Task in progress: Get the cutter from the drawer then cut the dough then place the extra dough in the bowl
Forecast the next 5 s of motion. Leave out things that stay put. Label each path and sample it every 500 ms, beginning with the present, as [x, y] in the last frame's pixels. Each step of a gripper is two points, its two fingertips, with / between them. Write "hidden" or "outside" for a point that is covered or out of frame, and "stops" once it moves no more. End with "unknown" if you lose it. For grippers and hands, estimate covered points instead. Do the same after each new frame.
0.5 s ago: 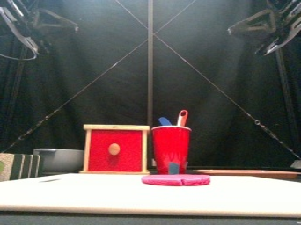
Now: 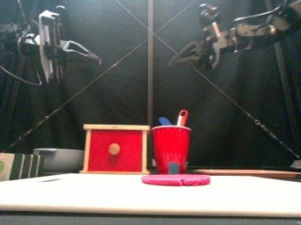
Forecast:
left gripper: [100, 61]/[100, 63] [104, 75]/[104, 78] [108, 90]/[107, 93] [112, 103]/[108, 112] [116, 121]/[106, 137] [117, 139]/[106, 155] [119, 143]/[110, 156] [122, 145]/[114, 157] stops
right gripper: [169, 63]/[170, 64] [148, 86]/[150, 87] [128, 109]/[129, 110] [116, 123]/[118, 124] [115, 123]/[117, 124] [114, 123]/[116, 124] [113, 123]/[115, 124] [112, 124]/[114, 124] [112, 124]/[114, 125] [107, 124]/[110, 125] [104, 124]/[106, 125]

